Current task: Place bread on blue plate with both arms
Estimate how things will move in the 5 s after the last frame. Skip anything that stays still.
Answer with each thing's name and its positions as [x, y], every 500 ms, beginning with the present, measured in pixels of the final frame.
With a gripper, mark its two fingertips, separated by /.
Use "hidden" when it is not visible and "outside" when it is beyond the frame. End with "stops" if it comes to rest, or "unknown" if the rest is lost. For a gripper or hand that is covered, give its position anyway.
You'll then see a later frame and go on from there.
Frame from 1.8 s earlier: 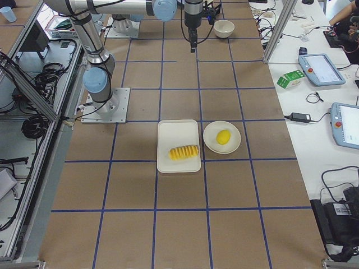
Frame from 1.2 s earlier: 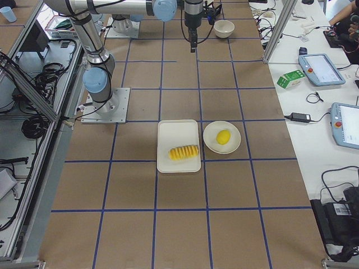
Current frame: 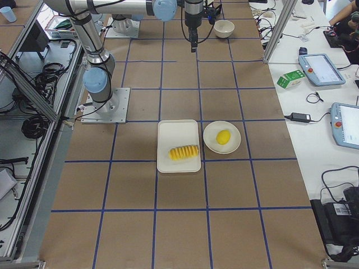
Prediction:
blue plate: hidden hidden hidden hidden hidden [201, 51] [199, 54] [197, 57] stops
robot's left gripper: outside outside outside outside [206, 18]/[206, 18] [199, 37]/[199, 37] [193, 44]/[193, 44] [192, 48]/[192, 48] [192, 48]/[192, 49] [199, 35]/[204, 38] [204, 8]/[208, 15]
robot's right gripper: [192, 41]/[193, 52] [192, 41]/[193, 52] [191, 41]/[193, 52] [191, 41]/[193, 52] [191, 42]/[193, 52] [191, 42]/[193, 53] [191, 44]/[193, 55] [187, 45]/[189, 56] [189, 39]/[191, 51] [192, 42]/[195, 53] [187, 81]/[190, 95]

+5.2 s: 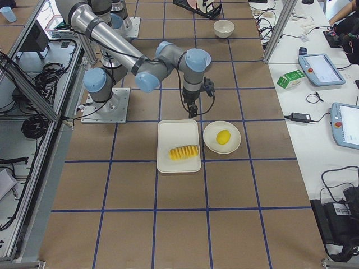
ridged yellow bread: [184, 152] [184, 152] [184, 152] [186, 148] [188, 138] [194, 96] [199, 63] [198, 60] [198, 57] [198, 58] [198, 60]
robot's left gripper: outside/[204, 5] outside outside outside outside outside outside outside outside outside outside
robot's right gripper: [186, 103]/[191, 117] [183, 137]/[188, 152] [181, 145]/[185, 161] [181, 149]/[184, 159] [187, 138]/[188, 140] [195, 87]/[196, 89] [199, 62]/[199, 63] [196, 57]/[196, 58] [196, 56]/[196, 60] [202, 47]/[202, 57] [207, 41]/[209, 53]

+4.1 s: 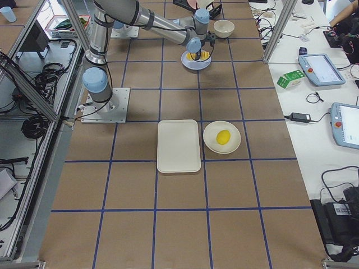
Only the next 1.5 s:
robot's right gripper: [197, 55]/[197, 60] [204, 45]/[204, 56] [205, 40]/[208, 51] [195, 30]/[198, 41]

